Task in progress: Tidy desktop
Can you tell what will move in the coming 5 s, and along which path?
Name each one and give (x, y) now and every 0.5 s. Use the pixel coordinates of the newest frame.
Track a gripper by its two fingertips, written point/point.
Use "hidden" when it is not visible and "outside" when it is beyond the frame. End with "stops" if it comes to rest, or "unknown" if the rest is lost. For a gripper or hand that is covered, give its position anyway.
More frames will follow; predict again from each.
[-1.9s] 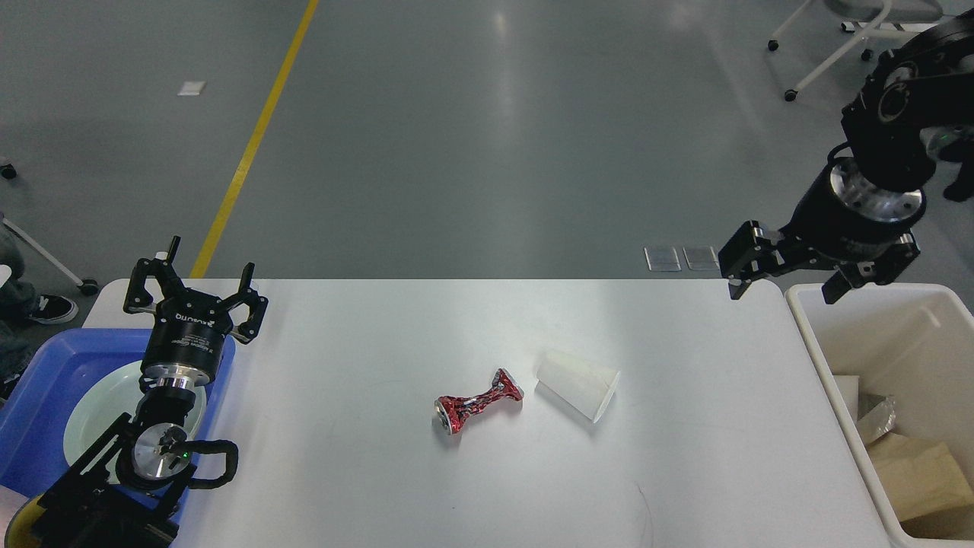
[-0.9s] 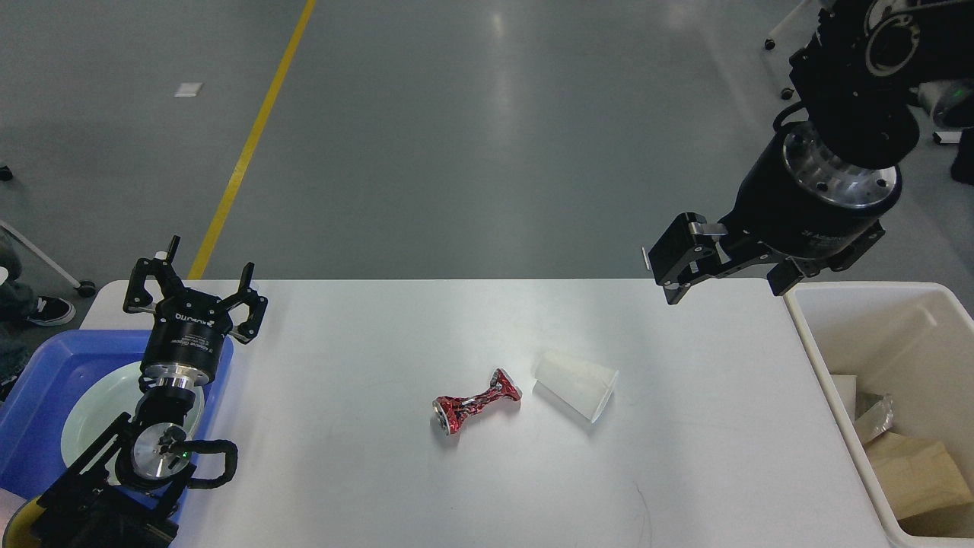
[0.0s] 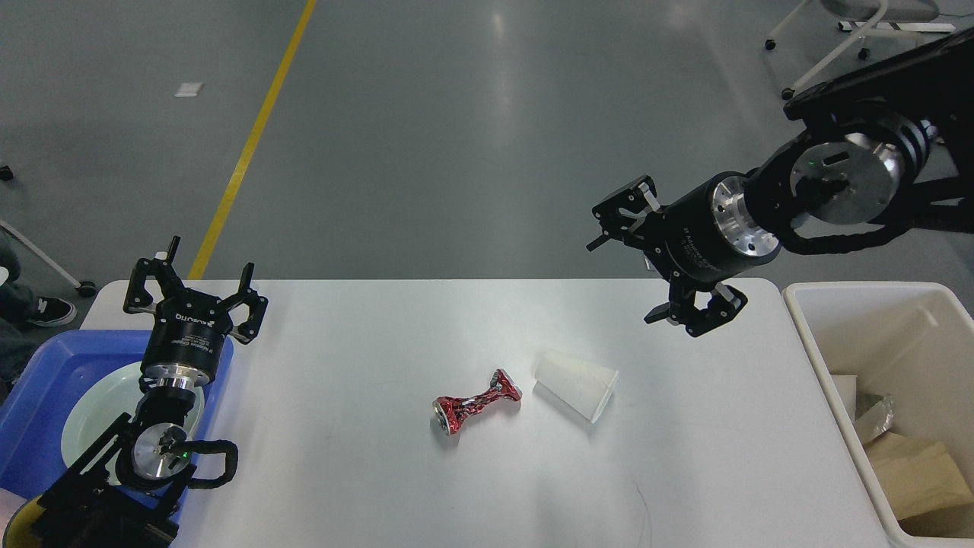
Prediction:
white paper cup: (577, 385) (577, 385) (577, 385) (577, 385) (577, 385) (574, 385) (574, 380) (607, 372) (668, 363) (706, 362) (873, 365)
robot's right gripper: (595, 251)/(650, 313) (625, 307)/(635, 375) (587, 342)/(577, 401) (577, 360)/(564, 415) (587, 356)/(577, 411) (585, 373)/(582, 411) (581, 376)/(581, 376) (594, 370)/(594, 370) (661, 342)/(661, 342) (698, 348)/(698, 348) (864, 339)/(864, 339)

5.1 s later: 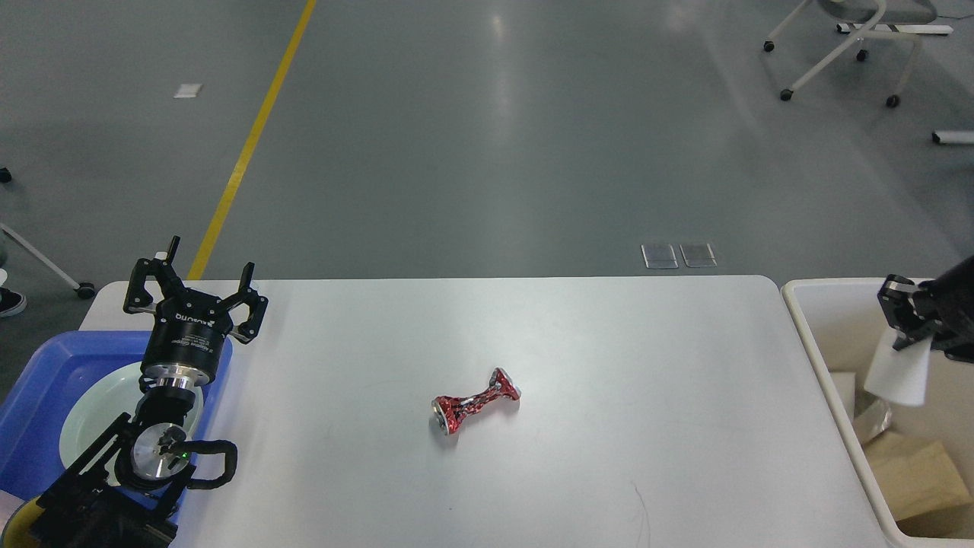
white paper cup: (899, 365) (937, 406) (933, 417) (928, 428) hidden hidden hidden hidden hidden hidden hidden
robot's right gripper: (895, 348)/(895, 348) (953, 404)/(953, 404) (940, 428)/(940, 428) (928, 434)/(935, 439) (920, 417)/outside (904, 407)/(969, 448) (853, 352)/(927, 371) (763, 325)/(844, 328) (704, 283)/(795, 286) (674, 286)/(765, 288) (670, 290)/(759, 293)

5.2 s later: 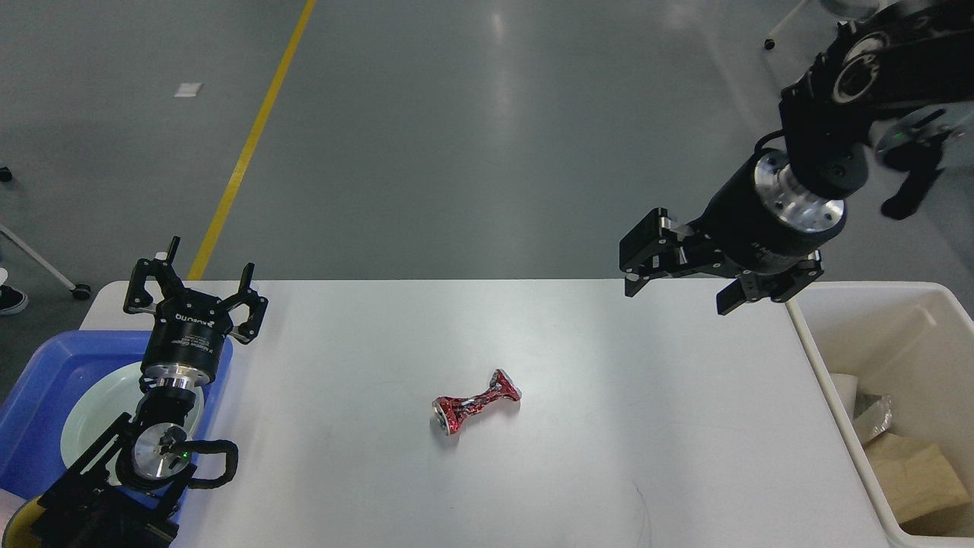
crushed red can: (478, 402) (478, 402) (478, 402) (478, 402) (478, 402) (478, 402) (481, 403) (483, 406) (476, 411) (522, 400) (645, 393)
robot's right gripper: (632, 295)/(715, 311) (521, 348)/(578, 393) (458, 368)/(491, 422) (467, 376)/(488, 432) (491, 367)/(507, 418) (492, 372)/(504, 410) (504, 375)/(513, 407) (505, 386)/(508, 399) (501, 397)/(501, 397) (516, 378)/(516, 378) (644, 354)/(644, 354)

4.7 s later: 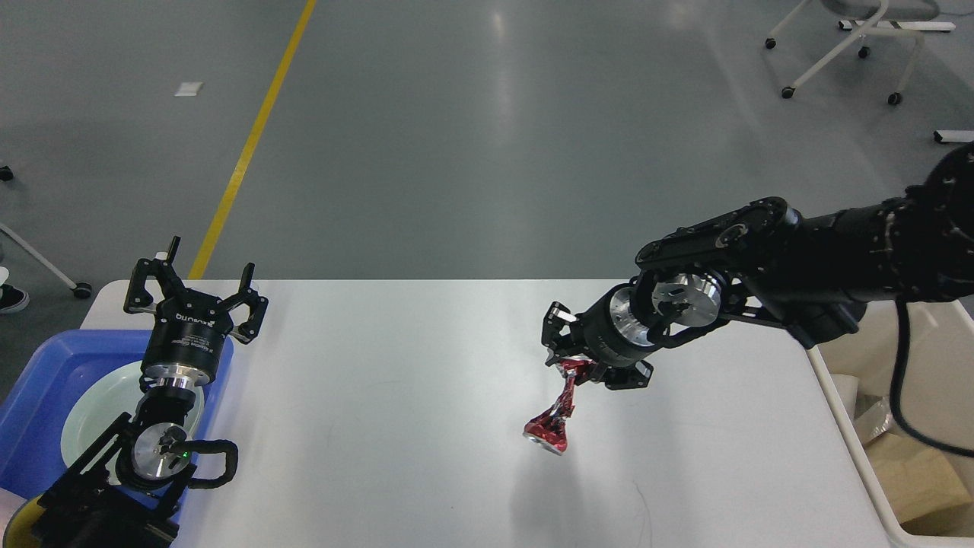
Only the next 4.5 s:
crushed red can: (558, 405) (716, 382) (800, 367) (875, 355) (961, 400) (925, 460) (913, 463) hidden hidden hidden
robot's right gripper: (562, 374)/(562, 374) (698, 344)/(698, 344) (746, 331)/(746, 331) (874, 311)/(874, 311) outside (962, 417)/(962, 417) (908, 409)/(969, 452) (926, 398)/outside outside (891, 179)/(838, 228)

